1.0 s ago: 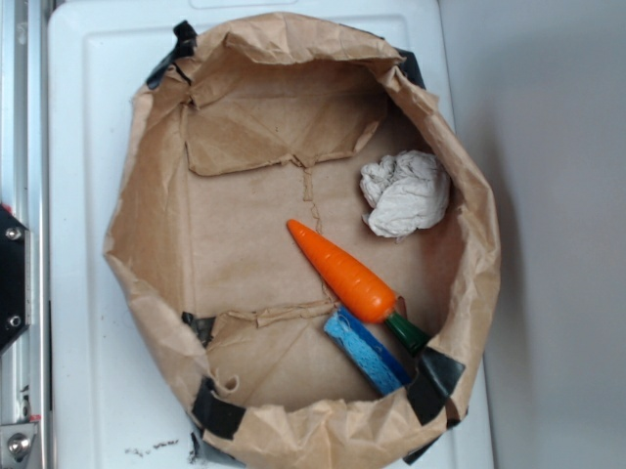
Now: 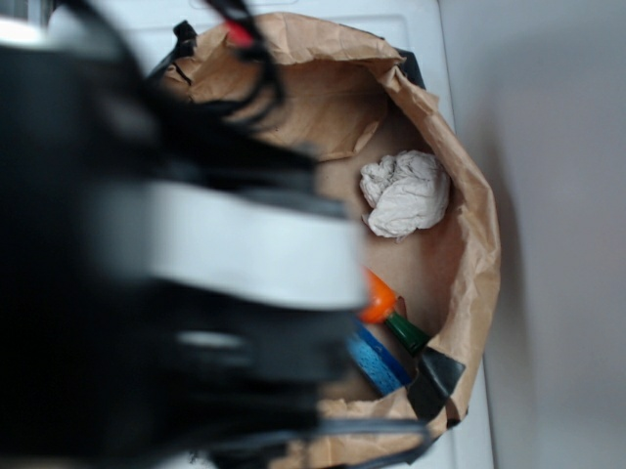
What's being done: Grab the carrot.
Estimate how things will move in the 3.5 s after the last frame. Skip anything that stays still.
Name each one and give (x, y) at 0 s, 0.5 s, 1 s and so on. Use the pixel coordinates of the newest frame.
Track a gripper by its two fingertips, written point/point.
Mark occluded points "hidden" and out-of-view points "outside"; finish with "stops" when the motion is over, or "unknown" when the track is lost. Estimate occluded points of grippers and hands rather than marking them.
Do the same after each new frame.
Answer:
orange toy carrot with green stem: (354, 283) (354, 283) (354, 283) (354, 283) (354, 283) (353, 287) (354, 301) (364, 312)
robot's right gripper: (195, 251)/(215, 408) (312, 243)/(324, 387) (313, 242)/(326, 386) (303, 242)/(288, 362) (322, 224)/(300, 317) (342, 244)/(317, 327) (345, 286)/(326, 344) (341, 303)/(327, 361)

